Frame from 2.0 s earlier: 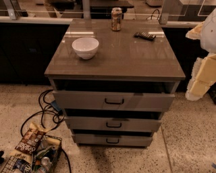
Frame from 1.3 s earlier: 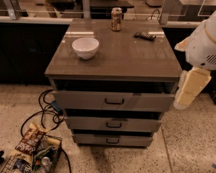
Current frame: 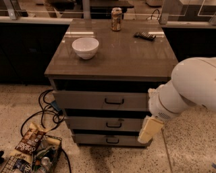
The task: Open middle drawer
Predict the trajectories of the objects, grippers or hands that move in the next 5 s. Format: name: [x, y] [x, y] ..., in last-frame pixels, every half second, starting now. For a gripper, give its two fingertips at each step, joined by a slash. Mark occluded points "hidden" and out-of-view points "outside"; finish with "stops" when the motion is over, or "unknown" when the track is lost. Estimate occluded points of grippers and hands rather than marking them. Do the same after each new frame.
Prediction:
robot gripper: [150, 91]/[142, 141] [141, 94]/[134, 141] [133, 97]/[125, 142] [125, 101]/[117, 144] [117, 108]/[110, 150] [112, 113]/[105, 154] [111, 114]/[103, 153] [114, 117]/[105, 154] [119, 122]/[107, 157] [117, 124]/[106, 158] [115, 124]/[105, 158]

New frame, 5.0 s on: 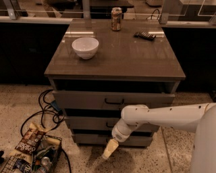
robot gripper: [115, 124]/[105, 158] [112, 126]/[102, 160] [111, 127]/[101, 162] [112, 125]/[101, 159] [110, 124]/[101, 158] [110, 121]/[103, 156] [110, 120]/[105, 155] [111, 121]/[106, 155] [111, 121]/[107, 156] [111, 121]/[108, 155] [112, 122]/[109, 152]

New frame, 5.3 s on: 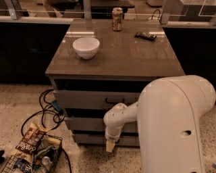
gray drawer with black handle: [113, 123] [113, 128] [113, 129] [112, 130] [113, 133] [113, 136] stops
robot gripper: [112, 123]/[110, 150] [113, 132]/[112, 142] [113, 135]/[112, 140] [113, 138]/[112, 143] [113, 143]/[113, 148] [113, 147]/[113, 152] stops

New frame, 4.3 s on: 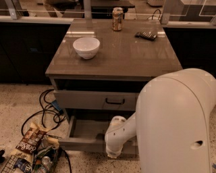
gray drawer with black handle: [113, 135] [113, 135] [113, 135] [113, 135] [113, 133] [112, 131] stops
robot gripper: [113, 147]/[113, 152] [113, 147]/[113, 152] [113, 147]/[113, 152] [114, 143]/[112, 158] [114, 137]/[110, 168] [114, 134]/[110, 172] stops

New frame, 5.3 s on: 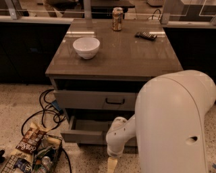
gray drawer with black handle: [113, 130] [113, 130] [113, 130] [113, 131] [113, 131] [112, 132] [112, 136] [112, 136] [112, 137] stops
robot gripper: [114, 135]/[110, 172] [114, 135]/[110, 172] [114, 135]/[110, 172] [114, 135]/[111, 171] [115, 137]/[112, 166] [115, 139]/[113, 161] [115, 148]/[115, 153] [115, 148]/[114, 153] [114, 149]/[113, 154] [114, 150]/[113, 155] [113, 151]/[113, 156]

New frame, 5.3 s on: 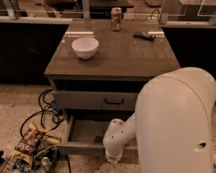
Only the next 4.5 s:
robot gripper: [113, 152]/[112, 157] [113, 152]/[112, 158] [113, 153]/[112, 158] [113, 154]/[112, 159] [112, 155]/[112, 160] [112, 156]/[112, 161] [112, 156]/[112, 161] [112, 151]/[110, 168] [113, 143]/[108, 172] [112, 142]/[107, 172]

